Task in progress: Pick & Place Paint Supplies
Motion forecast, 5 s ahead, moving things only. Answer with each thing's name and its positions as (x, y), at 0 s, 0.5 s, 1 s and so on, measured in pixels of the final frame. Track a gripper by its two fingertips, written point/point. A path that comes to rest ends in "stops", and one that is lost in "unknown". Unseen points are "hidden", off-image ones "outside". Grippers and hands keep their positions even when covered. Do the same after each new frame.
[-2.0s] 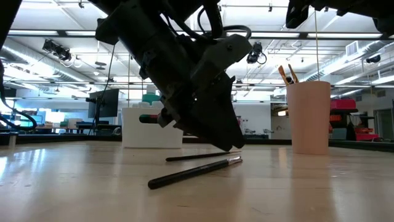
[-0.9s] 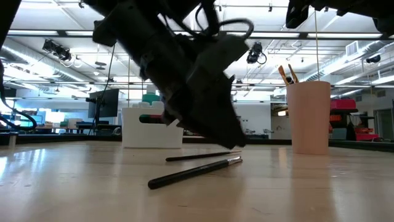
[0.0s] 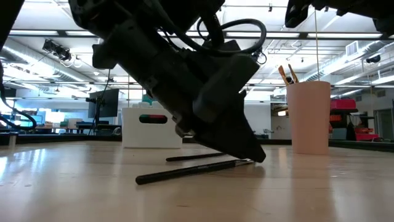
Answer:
thick black paintbrush with silver ferrule: (194, 171) (179, 158) (214, 70) hidden hidden hidden hidden hidden hidden (286, 22) (301, 35)
thin black paintbrush with gold ferrule: (203, 156) (214, 152) (228, 153) (248, 155) (266, 156) (280, 158) (276, 157) (280, 158) stops
robot's left gripper: (243, 168)/(254, 170) (244, 159)/(245, 159) outside outside outside outside outside outside outside outside outside
robot's right gripper: outside outside outside outside outside outside outside outside outside outside (299, 6)/(299, 7)

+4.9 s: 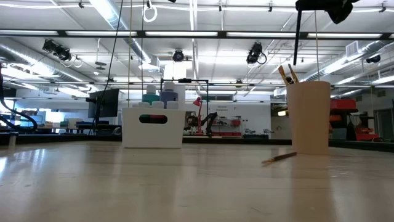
thick black paintbrush with silver ferrule: (298, 29) (313, 60) (314, 83) (313, 96) (318, 112) stops
thin black paintbrush with gold ferrule: (280, 158) (280, 158) (280, 158) (279, 158) (278, 158) (276, 158) (270, 157) (263, 155) (266, 155) (262, 115) (256, 65)
pink cup: (309, 117) (309, 117) (314, 117) (319, 117) stops
robot's left gripper: outside outside outside (193, 53)/(193, 49) (226, 76)/(230, 68) (267, 154)/(278, 157) (250, 153)/(260, 158) (221, 143)/(230, 149) (221, 152)/(229, 155) (218, 148)/(218, 148) (196, 63)/(195, 63)
robot's right gripper: (296, 7)/(296, 8) (308, 44)/(308, 45) (308, 71)/(307, 71) (303, 72)/(303, 72) (272, 28)/(274, 29) (268, 16)/(269, 19) (267, 14)/(268, 18) (267, 14)/(268, 18) (267, 14)/(268, 18) (267, 14)/(268, 18) (254, 3)/(253, 12)

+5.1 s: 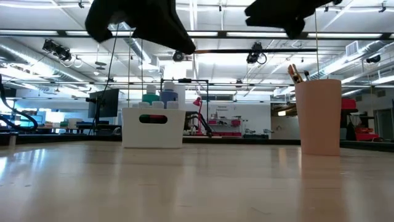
thin black paintbrush with gold ferrule: (254, 51) (258, 27) (272, 8) (280, 5) (253, 37) (260, 34) (261, 40) (275, 38) (311, 23) (310, 44) (300, 32)
robot's left gripper: (193, 51)/(193, 51) (198, 14)/(198, 15) (217, 2)/(217, 2) outside (206, 13)/(206, 14) (217, 9)/(216, 9) (217, 8)/(216, 10) outside outside outside outside
robot's right gripper: (246, 13)/(247, 21) (233, 10)/(231, 26) (231, 14)/(230, 29) (228, 19)/(227, 33) (228, 8)/(226, 24) (228, 11)/(226, 25) (227, 20)/(227, 21) (239, 17)/(239, 18) (285, 5)/(286, 5) (289, 31)/(289, 31) (285, 9)/(285, 10)

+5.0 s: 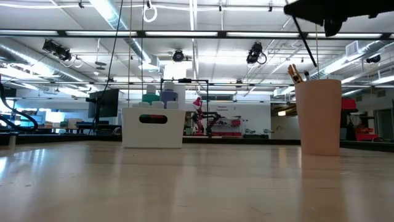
thin black paintbrush with gold ferrule: (300, 31) (309, 41) (313, 112) stops
robot's left gripper: outside outside outside outside outside outside (99, 12)/(98, 11) (108, 42)/(107, 41) (108, 38)/(108, 37) (94, 39)/(93, 38) (95, 46)/(93, 46)
robot's right gripper: (283, 13)/(283, 13) (295, 17)/(295, 17) (293, 22)/(292, 25) (299, 0)/(298, 5) (295, 21)/(295, 23) (302, 7)/(302, 10) (312, 15)/(311, 17) (320, 32)/(318, 34) (329, 41)/(326, 42) (358, 18)/(350, 21) (385, 16)/(374, 21)

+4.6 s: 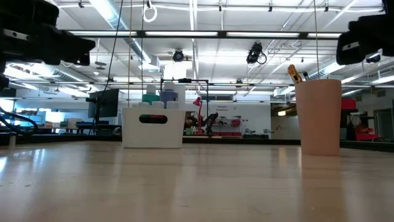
robot's right gripper: (356, 20)/(349, 24) (385, 16)/(374, 21) stops

